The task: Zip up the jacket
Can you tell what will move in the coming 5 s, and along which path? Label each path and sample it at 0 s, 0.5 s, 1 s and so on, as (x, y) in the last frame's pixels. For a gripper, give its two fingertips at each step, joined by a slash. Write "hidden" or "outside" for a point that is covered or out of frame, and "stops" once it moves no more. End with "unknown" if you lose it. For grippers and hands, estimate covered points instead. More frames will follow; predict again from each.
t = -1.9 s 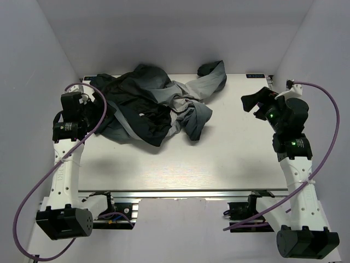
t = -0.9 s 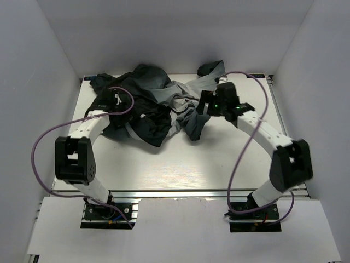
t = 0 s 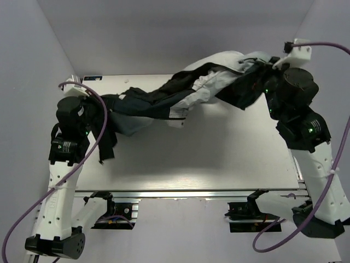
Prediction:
grey and black jacket: (179, 95) (185, 124) (185, 124) (186, 124) (188, 125) (185, 128) (185, 129) (185, 129) (189, 126) (193, 123) (194, 123)
robot's left gripper: (112, 98)/(112, 98) (113, 134)/(129, 125) (110, 149)/(126, 138) (112, 174)/(126, 161) (112, 159)/(112, 159) (108, 121)/(108, 121) (111, 172)/(124, 158) (120, 187)/(132, 172) (116, 161)/(116, 161) (114, 113)/(117, 109) (127, 109)/(141, 99)
robot's right gripper: (257, 68)/(257, 68) (249, 123)/(268, 129) (185, 154)/(201, 146) (178, 156)/(186, 153) (208, 145)/(208, 145) (230, 154)/(230, 154) (229, 146)/(229, 146) (229, 137)/(229, 137) (231, 148)/(231, 148) (230, 140)/(230, 140) (216, 125)/(233, 125)

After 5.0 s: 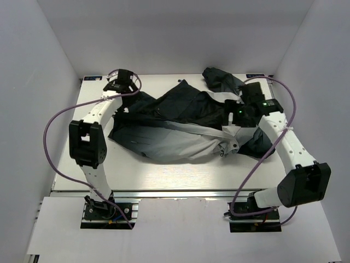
grey and black jacket: (194, 123) (197, 125) (199, 139) (196, 141) (192, 142) (191, 142) (187, 143) (172, 147) (168, 148) (169, 149) (171, 145)
robot's left gripper: (124, 109)/(137, 100) (134, 133)/(148, 126) (130, 163)/(146, 156) (143, 119)/(159, 113) (149, 128)/(164, 126) (159, 127)/(160, 127) (153, 98)/(154, 98) (105, 130)/(105, 129) (99, 151)/(108, 143) (105, 117)/(121, 106) (128, 133)/(144, 127)
robot's right gripper: (222, 124)/(240, 126) (194, 140)/(209, 138) (207, 167)/(222, 165) (209, 131)/(226, 130) (223, 133)/(240, 136) (224, 135)/(240, 138) (225, 143)/(241, 146) (218, 154)/(234, 155) (208, 166)/(224, 166) (202, 161)/(218, 160) (193, 155)/(208, 159)

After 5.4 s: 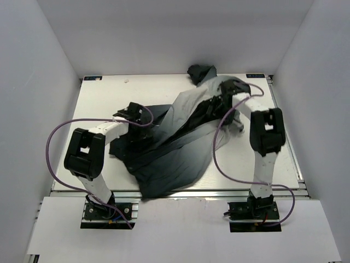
grey and black jacket: (180, 133) (198, 129) (197, 129) (197, 127) (195, 122) (195, 122) (196, 123) (196, 123) (197, 126) stops
robot's left gripper: (135, 145)/(151, 140) (171, 154)/(186, 154) (150, 135)/(166, 132) (142, 138)/(158, 133) (142, 151)/(157, 145) (142, 130)/(157, 126) (137, 131)/(153, 127) (135, 135)/(151, 131) (133, 144)/(149, 139) (133, 147)/(150, 143) (135, 147)/(151, 143)
robot's right gripper: (207, 118)/(221, 125) (211, 90)/(225, 92) (197, 141)/(213, 140) (212, 161)/(228, 165) (210, 118)/(225, 120) (191, 143)/(206, 139) (212, 166)/(213, 166) (220, 151)/(220, 151) (191, 179)/(192, 179) (181, 178)/(190, 175) (189, 182)/(200, 181)

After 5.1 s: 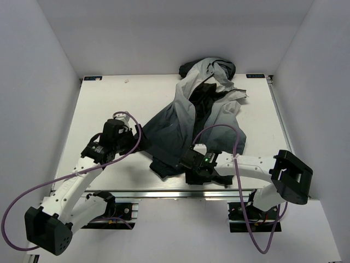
robot's left gripper: (135, 148)/(151, 144) (134, 149)/(150, 145) (133, 149)/(149, 146) (152, 152)/(165, 155) (167, 157)/(179, 165) (170, 158)/(181, 166) (173, 163)/(179, 168) (173, 165)/(179, 171) (176, 165)/(177, 166) (190, 153)/(191, 154) (196, 141)/(197, 141)
robot's right gripper: (188, 181)/(200, 181) (190, 177)/(202, 178) (195, 178)/(199, 178) (197, 178)/(197, 178) (198, 174)/(199, 174) (200, 174)/(200, 174) (200, 173)/(201, 173) (200, 173)/(201, 173) (202, 172)/(203, 172) (201, 163)/(202, 163) (199, 152)/(200, 152)

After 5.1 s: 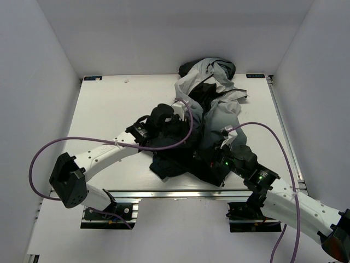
robot's right gripper: (199, 151)/(200, 151) (201, 147)/(202, 146) (200, 140)/(200, 140) (200, 140)/(201, 139) (198, 142)/(198, 142) (198, 140)/(198, 139) (197, 139)/(198, 139) (197, 138)/(198, 138) (196, 137)/(197, 136) (197, 133)/(198, 133) (198, 132)/(199, 131)

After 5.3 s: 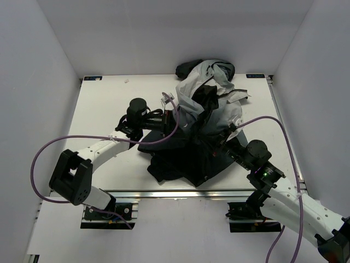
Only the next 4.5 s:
robot's right gripper: (199, 135)/(199, 134) (193, 140)/(194, 139) (194, 137)/(194, 137) (194, 136)/(194, 135) (195, 135)/(195, 134) (194, 135)/(195, 135) (195, 134)/(195, 133) (195, 131)/(195, 130) (194, 135)/(195, 134) (194, 136)/(195, 135)

